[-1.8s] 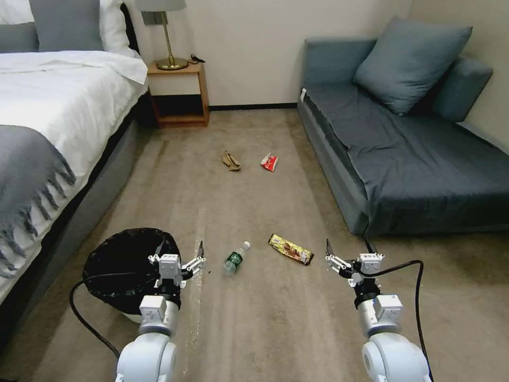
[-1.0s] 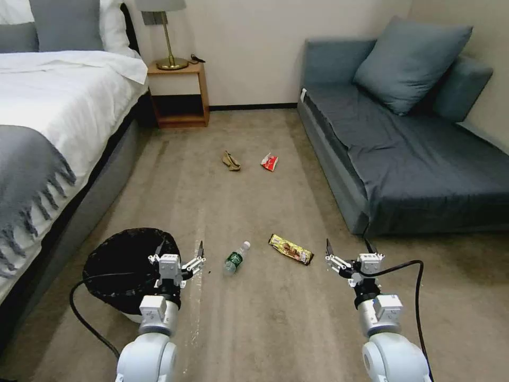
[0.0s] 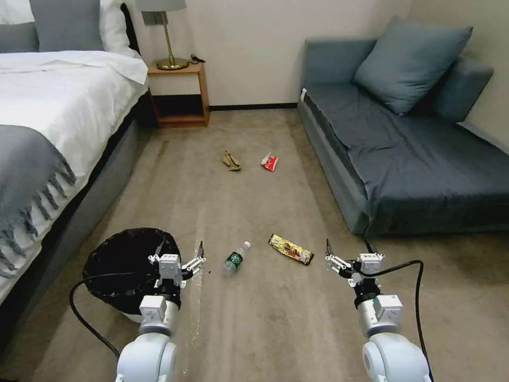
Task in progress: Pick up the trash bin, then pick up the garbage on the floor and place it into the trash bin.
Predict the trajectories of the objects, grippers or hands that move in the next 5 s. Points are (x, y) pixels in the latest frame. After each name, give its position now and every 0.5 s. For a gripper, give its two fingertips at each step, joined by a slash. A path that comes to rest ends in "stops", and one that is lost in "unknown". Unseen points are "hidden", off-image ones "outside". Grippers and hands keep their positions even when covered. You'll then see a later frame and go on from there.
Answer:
robot's left gripper: (166, 241)/(202, 243) (166, 241)/(202, 243) (166, 241)/(202, 243) (166, 241)/(202, 243) (166, 241)/(202, 243) (149, 241)/(187, 239) (90, 241)/(136, 231) (39, 250)/(94, 233) (45, 240)/(96, 226) (53, 267)/(92, 247) (53, 309)/(88, 285)
robot's right gripper: (365, 239)/(328, 241) (365, 239)/(328, 241) (365, 239)/(328, 241) (365, 239)/(328, 241) (365, 239)/(328, 241) (364, 238)/(327, 240) (351, 235)/(316, 240) (338, 240)/(307, 245) (339, 236)/(308, 241) (342, 236)/(312, 241) (345, 236)/(314, 240)

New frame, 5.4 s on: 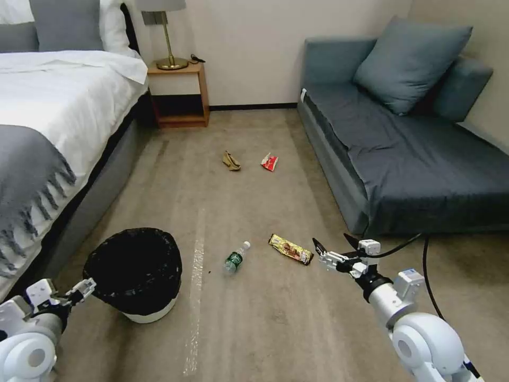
trash bin with black liner: (133, 275) (133, 275) (133, 275) (131, 275) (123, 280) (95, 272) (85, 274) (91, 280) stops
plastic bottle with green label: (235, 259) (235, 259) (235, 259) (235, 259) (235, 259) (235, 259) (235, 259) (235, 261) (235, 267) (234, 276) (233, 289)
yellow snack wrapper: (291, 250) (291, 250) (291, 250) (291, 250) (291, 250) (291, 250) (291, 250) (291, 251) (291, 257) (292, 265) (294, 277)
crumpled brown paper: (231, 162) (231, 162) (231, 162) (231, 162) (231, 162) (231, 162) (231, 162) (231, 162) (230, 165) (230, 169) (229, 174)
robot's left gripper: (59, 299)/(92, 277) (71, 283)/(101, 264) (72, 289)/(101, 270) (86, 289)/(98, 282) (81, 283)/(83, 282) (44, 271)/(46, 271) (36, 270)/(39, 270) (43, 275)/(46, 274) (45, 277)/(47, 277) stops

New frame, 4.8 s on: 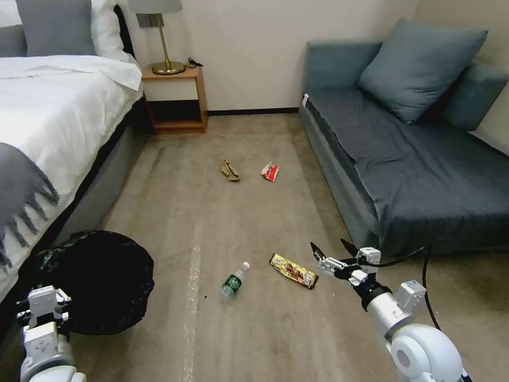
trash bin with black liner: (92, 283) (93, 283) (94, 283) (94, 283) (94, 281) (103, 283) (101, 288) (101, 290) (102, 291) stops
plastic bottle with green label: (234, 283) (232, 298) (231, 314) (230, 324) stops
yellow snack wrapper: (293, 271) (295, 286) (297, 300) (298, 309) stops
crumpled brown paper: (230, 171) (229, 177) (227, 183) (227, 187) stops
robot's left gripper: (46, 278)/(48, 277) (48, 277)/(50, 276) (47, 278)/(50, 277) (46, 278)/(48, 278) (46, 276)/(48, 276) (56, 277)/(58, 276) (53, 284)/(55, 283) (56, 286)/(57, 286) (57, 289)/(59, 289) stops
robot's right gripper: (342, 241)/(313, 244) (342, 241)/(312, 244) (342, 243)/(312, 247) (338, 247)/(309, 250) (300, 237)/(277, 257) (246, 240)/(240, 272) (227, 287)/(239, 316) (218, 307)/(237, 329) (222, 317)/(244, 335) (217, 312)/(237, 330) (223, 314)/(237, 326)

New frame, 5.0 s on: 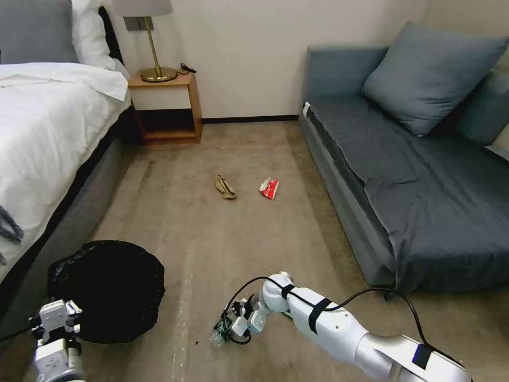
trash bin with black liner: (106, 291) (106, 294) (118, 294) (128, 287) (130, 283) (130, 284) (128, 283) (127, 283) (132, 283) (136, 282) (137, 280)
plastic bottle with green label: (228, 325) (228, 301) (204, 257) (139, 256) (129, 267) (128, 282) (129, 288) (132, 291) (136, 291) (140, 289) (141, 287)
robot's left gripper: (59, 289)/(60, 288) (58, 291)/(60, 291) (70, 290)/(72, 290) (81, 285)/(82, 284) (81, 281)/(83, 280) (83, 282)/(84, 281) (81, 281)/(82, 280) (80, 282)/(81, 282) (87, 284)/(89, 283) (91, 279)/(92, 279) (91, 278)/(93, 277)
robot's right gripper: (223, 314)/(237, 326) (225, 296)/(230, 302) (207, 254)/(207, 263) (130, 267)/(122, 275) (136, 266)/(128, 274) (143, 269)/(119, 297) (189, 267)/(166, 299) (271, 272)/(254, 294) (292, 286)/(275, 305) (294, 295)/(281, 311) (288, 300)/(284, 304)

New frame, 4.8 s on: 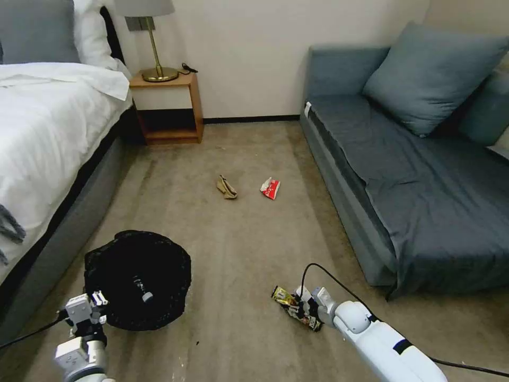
trash bin with black liner: (138, 280) (135, 279) (141, 278) (147, 276) (148, 277) (150, 279) (146, 281) (134, 277) (125, 278) (123, 281) (127, 279)
plastic bottle with green label: (142, 287) (139, 286) (146, 284) (151, 283) (153, 283) (154, 285) (151, 286) (140, 283) (132, 284) (130, 287) (135, 284)
yellow snack wrapper: (297, 308) (297, 310) (241, 276) (191, 251) (166, 267) (153, 278) (154, 282) (145, 282) (136, 282) (134, 285) (139, 283)
robot's left gripper: (92, 278)/(93, 277) (89, 277)/(90, 277) (92, 274)/(93, 273) (103, 276)/(104, 276) (104, 274)/(105, 273) (105, 277)/(106, 276) (99, 281)/(101, 280) (84, 276)/(85, 276) (77, 283)/(79, 282) (74, 287)/(76, 286) (80, 284)/(82, 284)
robot's right gripper: (290, 297)/(283, 306) (285, 302)/(284, 302) (245, 275)/(245, 275) (162, 229)/(162, 229) (134, 244)/(133, 244) (142, 267)/(137, 269) (165, 257)/(145, 273) (185, 252)/(155, 278) (257, 234)/(230, 248) (265, 232)/(239, 245) (267, 233)/(241, 246)

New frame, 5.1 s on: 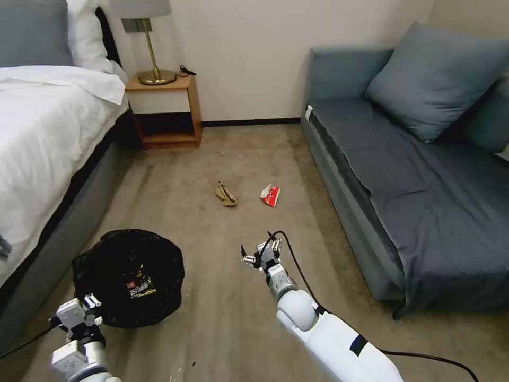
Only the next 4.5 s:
trash bin with black liner: (128, 279) (129, 280) (130, 281) (130, 283) (132, 285) (132, 285) (123, 288) (116, 290) (117, 291) (120, 292)
plastic bottle with green label: (136, 283) (136, 285) (137, 286) (138, 288) (139, 290) (139, 290) (130, 293) (123, 296) (124, 297) (127, 297)
yellow snack wrapper: (140, 282) (140, 283) (141, 285) (142, 286) (143, 289) (143, 288) (134, 292) (126, 294) (128, 294) (131, 295)
crumpled brown paper: (225, 195) (224, 205) (224, 217) (222, 233) (220, 255) (218, 279) (217, 284) stops
robot's left gripper: (82, 282)/(83, 282) (84, 284)/(85, 283) (84, 285)/(86, 284) (85, 286)/(86, 285) (87, 288)/(89, 288) (87, 287)/(89, 287) (83, 289)/(84, 288) (66, 293)/(68, 292) (69, 295)/(71, 295) (73, 296)/(75, 295)
robot's right gripper: (268, 233)/(242, 246) (269, 235)/(244, 248) (268, 237)/(243, 250) (268, 240)/(244, 254) (267, 241)/(242, 255) (263, 243)/(239, 259) (242, 248)/(220, 268) (225, 258)/(204, 277) (228, 273)/(210, 293) (227, 285)/(217, 298)

